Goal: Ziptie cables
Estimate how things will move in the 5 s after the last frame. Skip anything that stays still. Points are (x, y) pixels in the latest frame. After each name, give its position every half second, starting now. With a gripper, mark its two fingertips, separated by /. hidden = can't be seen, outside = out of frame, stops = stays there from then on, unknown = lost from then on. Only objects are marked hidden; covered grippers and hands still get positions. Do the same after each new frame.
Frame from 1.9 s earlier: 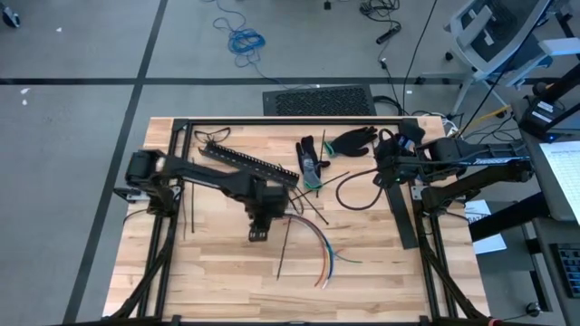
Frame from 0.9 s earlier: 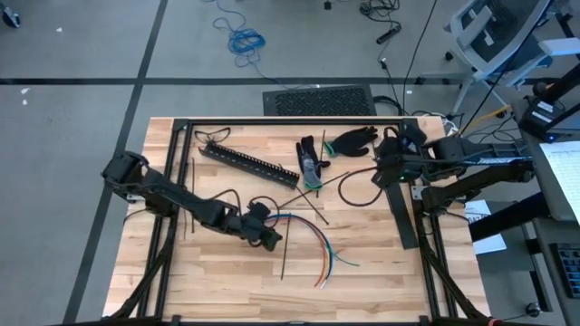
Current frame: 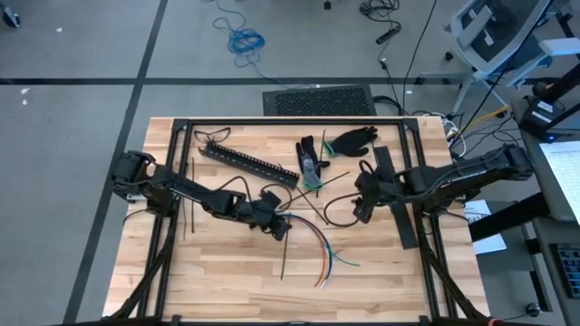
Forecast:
robot's left gripper: (285, 221)/(292, 227) (285, 209)/(290, 217) (288, 197)/(293, 205) (280, 195)/(283, 206) (287, 184)/(294, 192) (284, 202)/(290, 207) (288, 207)/(291, 213) (291, 206)/(286, 213) (302, 196)/(295, 201) (289, 216)/(281, 217) (296, 216)/(289, 216)
robot's right gripper: (353, 200)/(359, 190) (340, 217)/(345, 208) (341, 219)/(346, 211) (339, 219)/(345, 211) (339, 217)/(345, 209) (338, 217)/(344, 209) (338, 218)/(344, 209) (338, 218)/(343, 210) (338, 218)/(343, 210) (335, 217)/(341, 211) (331, 216)/(336, 211)

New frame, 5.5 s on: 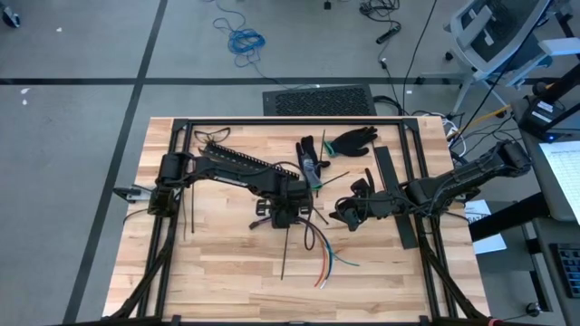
multicolored wire bundle: (308, 235) (309, 235) (313, 235) (314, 235) (315, 236) (318, 236) (312, 235) (300, 234) (288, 232) (305, 233) (326, 234)
black zip tie: (285, 246) (287, 246) (296, 246) (298, 247) (313, 249) (331, 243) (334, 238) (327, 237) (319, 236) (326, 232) (329, 228)
robot's left gripper: (293, 216)/(285, 216) (292, 218)/(288, 218) (296, 216)/(294, 216) (296, 217)/(295, 217) (301, 216)/(299, 217) (315, 220)/(314, 221) (313, 224)/(312, 225) (297, 216)/(296, 217) (286, 223)/(284, 224) (314, 209)/(313, 211) (304, 231)/(304, 232)
robot's right gripper: (330, 214)/(335, 208) (330, 214)/(335, 208) (330, 214)/(335, 208) (331, 221)/(335, 215) (334, 230)/(338, 222) (329, 232)/(329, 223) (328, 228)/(327, 217) (324, 200)/(327, 188) (325, 160)/(332, 152) (344, 187)/(351, 177) (382, 157)/(391, 152)

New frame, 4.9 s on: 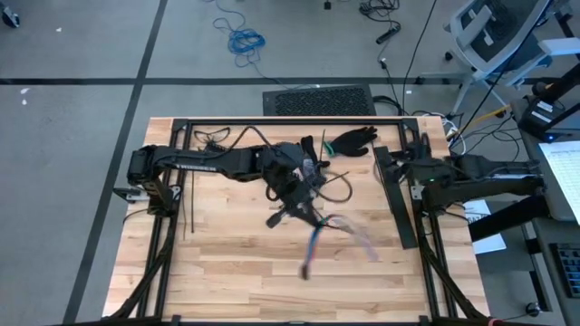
multicolored wire bundle: (335, 234) (286, 235) (286, 238) (294, 230) stops
black zip tie: (338, 228) (293, 229) (290, 235) (298, 229) stops
robot's left gripper: (318, 230)/(317, 230) (266, 229)/(265, 229) (262, 233)/(258, 239) (284, 204)/(278, 213) (281, 212)/(276, 218) (289, 214)/(285, 220) (288, 216)/(285, 222) (288, 220)/(285, 226) (289, 218)/(286, 224) (291, 221)/(290, 222) (289, 223)/(288, 225)
robot's right gripper: (380, 159)/(389, 154) (371, 157)/(378, 152) (365, 161)/(373, 155) stops

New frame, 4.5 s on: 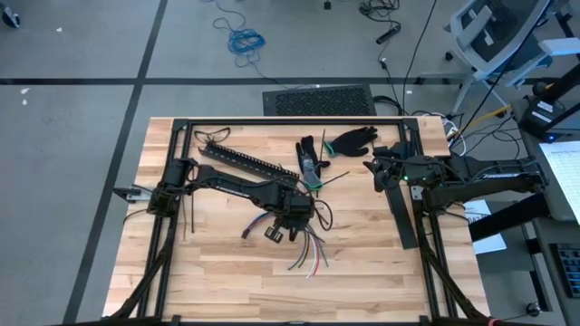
multicolored wire bundle: (294, 230) (294, 230) (294, 230) (294, 230) (295, 229) (297, 221) (298, 218) stops
black zip tie: (300, 227) (298, 229) (298, 229) (298, 226) (304, 216) (317, 204) stops
robot's left gripper: (291, 221)/(290, 222) (289, 223)/(288, 225) (290, 221)/(286, 226) (288, 218)/(288, 218) (297, 212)/(297, 212) (309, 201)/(309, 201) (310, 201)/(310, 201) (310, 201)/(310, 201) (310, 200)/(310, 200) (312, 198)/(312, 198) (313, 195)/(313, 195)
robot's right gripper: (365, 161)/(373, 154) (365, 161)/(373, 154) (365, 161)/(373, 154) (365, 161)/(373, 153) (370, 167)/(379, 159) (337, 181)/(340, 174) (317, 184)/(318, 178) (300, 192)/(301, 184) (301, 200)/(302, 190) (304, 195)/(305, 186) (299, 195)/(300, 188)

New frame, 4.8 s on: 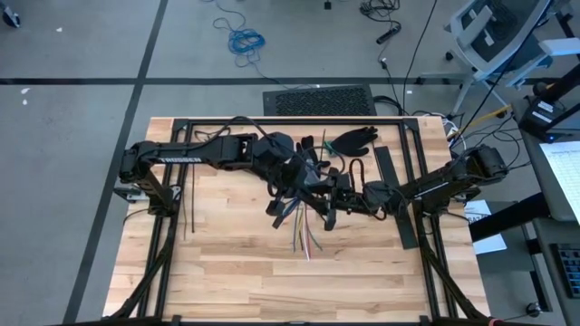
robot's left gripper: (312, 198)/(312, 198) (315, 193)/(315, 193) (316, 193)/(316, 193) (320, 192)/(320, 192) (323, 188)/(323, 188) (315, 189)/(315, 189) (308, 188)/(308, 188) (297, 185)/(297, 185) (294, 181)/(294, 181) (291, 178)/(291, 178) (300, 164)/(300, 164)
robot's right gripper: (300, 195)/(301, 188) (300, 193)/(300, 188) (300, 190)/(300, 190) (301, 189)/(301, 189) (300, 186)/(300, 186) (298, 188)/(298, 188) (294, 188)/(294, 188) (287, 194)/(287, 194) (285, 200)/(285, 200) stops

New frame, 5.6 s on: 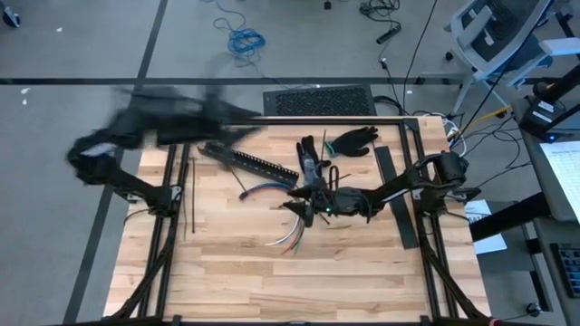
multicolored wire bundle: (287, 206) (287, 206) (287, 206) (287, 206) (287, 206) (288, 210) (294, 223) (297, 230) stops
black zip tie: (231, 169) (231, 169) (231, 169) hidden hidden hidden hidden hidden hidden (230, 199) (230, 199)
black zip tie: (314, 189) (314, 189) (314, 189) (314, 189) (314, 189) (313, 190) (312, 197) (310, 202) stops
robot's left gripper: (259, 114)/(261, 124) (280, 160)/(280, 169) (265, 196)/(266, 203) (240, 188)/(242, 194) (240, 193)/(243, 198) (241, 204)/(244, 209) (242, 225)/(243, 230) (238, 230)/(239, 235) (238, 217)/(238, 224) (236, 217)/(235, 229) (235, 173)/(231, 186)
robot's right gripper: (283, 203)/(287, 194) (292, 162)/(298, 148) (325, 148)/(331, 133) (328, 158)/(335, 143) stops

